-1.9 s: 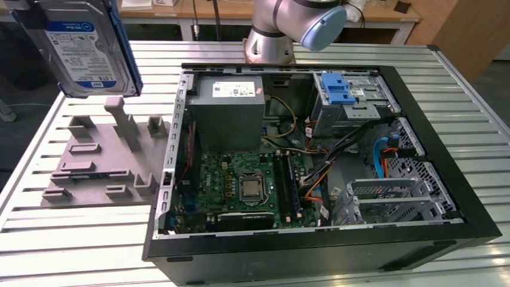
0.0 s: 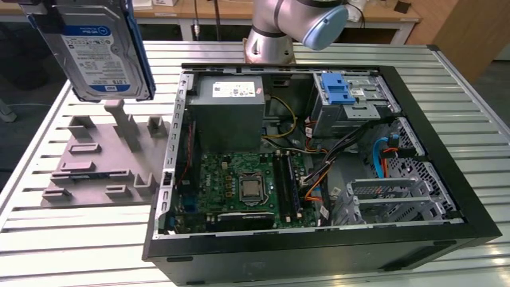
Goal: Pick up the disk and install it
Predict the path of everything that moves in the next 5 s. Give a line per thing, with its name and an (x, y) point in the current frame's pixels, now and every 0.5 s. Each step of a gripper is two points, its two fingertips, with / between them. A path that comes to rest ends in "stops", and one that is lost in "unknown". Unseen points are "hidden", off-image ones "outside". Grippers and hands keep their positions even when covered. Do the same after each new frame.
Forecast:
hard disk in blue caddy: (98, 49) (102, 50) (105, 51) (109, 52) (112, 53) (117, 54) (120, 55) (124, 55) (127, 56) (132, 57) (136, 57)
gripper: (68, 20)/(59, 31) (71, 21)/(63, 32) (75, 22)/(67, 33) (80, 23)/(71, 34) (84, 24)/(77, 35) (89, 25)/(81, 36) (93, 26)/(85, 37) (97, 26)/(90, 38) (101, 27)/(94, 38) (105, 28)/(98, 39) (109, 29)/(103, 40)

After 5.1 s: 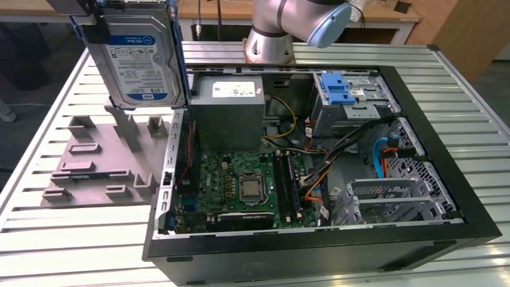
hard disk in blue caddy: (136, 57) (140, 59) (143, 60) (147, 61) (152, 61) (156, 62) (160, 63) (164, 63) (168, 63) (172, 64) (176, 65)
gripper: (110, 29)/(103, 41) (114, 30)/(107, 42) (118, 32)/(112, 43) (121, 33)/(116, 44) (125, 34)/(120, 45) (129, 34)/(124, 46) (134, 35)/(129, 47) (139, 36)/(134, 47) (143, 36)/(138, 48) (147, 37)/(142, 49) (151, 38)/(147, 49)

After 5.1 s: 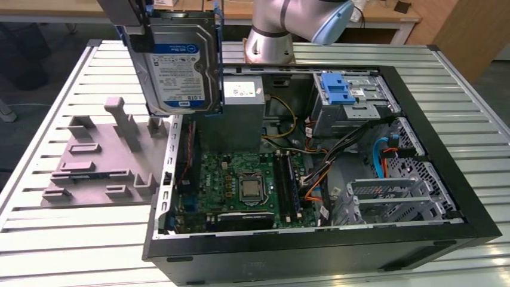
hard disk in blue caddy: (177, 65) (180, 66) (185, 66) (188, 67) (192, 67) (195, 67) (198, 68) (202, 68) (205, 69) (209, 70) (212, 70)
gripper: (152, 38)/(148, 50) (156, 38)/(152, 50) (160, 39)/(156, 51) (164, 40)/(161, 52) (168, 40)/(165, 52) (171, 41)/(168, 53) (174, 41)/(171, 53) (177, 42)/(175, 54) (180, 43)/(178, 54) (184, 43)/(181, 55) (187, 44)/(185, 56)

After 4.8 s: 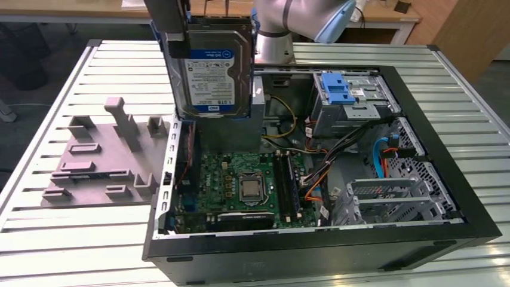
hard disk in blue caddy: (211, 70) (214, 71) (218, 71) (221, 71) (225, 72) (229, 72) (233, 73) (238, 74) (243, 75) (248, 75) (252, 76)
gripper: (185, 43)/(183, 55) (189, 44)/(187, 56) (192, 45)/(191, 57) (196, 45)/(194, 57) (200, 46)/(199, 58) (205, 46)/(204, 58) (209, 47)/(208, 59) (214, 49)/(214, 61) (220, 50)/(220, 62) (226, 49)/(227, 62) (235, 50)/(236, 63)

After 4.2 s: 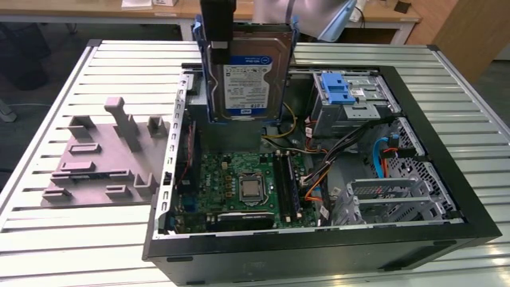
hard disk in blue caddy: (245, 75) (249, 75) (253, 76) (257, 76) (261, 76) (264, 77) (268, 78) (272, 79) (275, 80) (278, 81) (280, 85)
gripper: (222, 49)/(222, 62) (230, 50)/(230, 62) (238, 50)/(239, 63) (239, 50)/(240, 63) (239, 50)/(240, 63) (239, 50)/(240, 63) (246, 50)/(247, 63) (253, 51)/(255, 63) (254, 51)/(256, 64) (255, 54)/(256, 67) (255, 57)/(256, 70)

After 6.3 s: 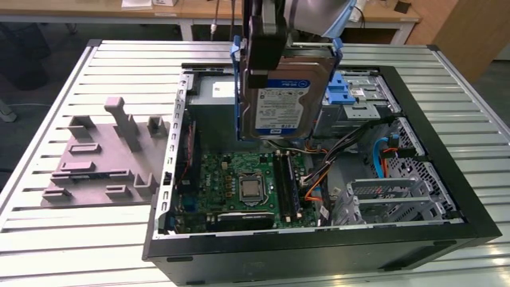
hard disk in blue caddy: (283, 96) (285, 100) (289, 102) (297, 105) (302, 112) (307, 118) (313, 124) (317, 128) (321, 131) (327, 134) (334, 136)
gripper: (256, 69)/(258, 84) (257, 73)/(258, 88) (262, 75)/(264, 90) (270, 78)/(272, 94) (274, 84)/(276, 100) (278, 91)/(281, 108) (285, 95)/(288, 113) (288, 100)/(291, 118) (290, 104)/(294, 122) (297, 106)/(301, 124) (305, 107)/(309, 126)

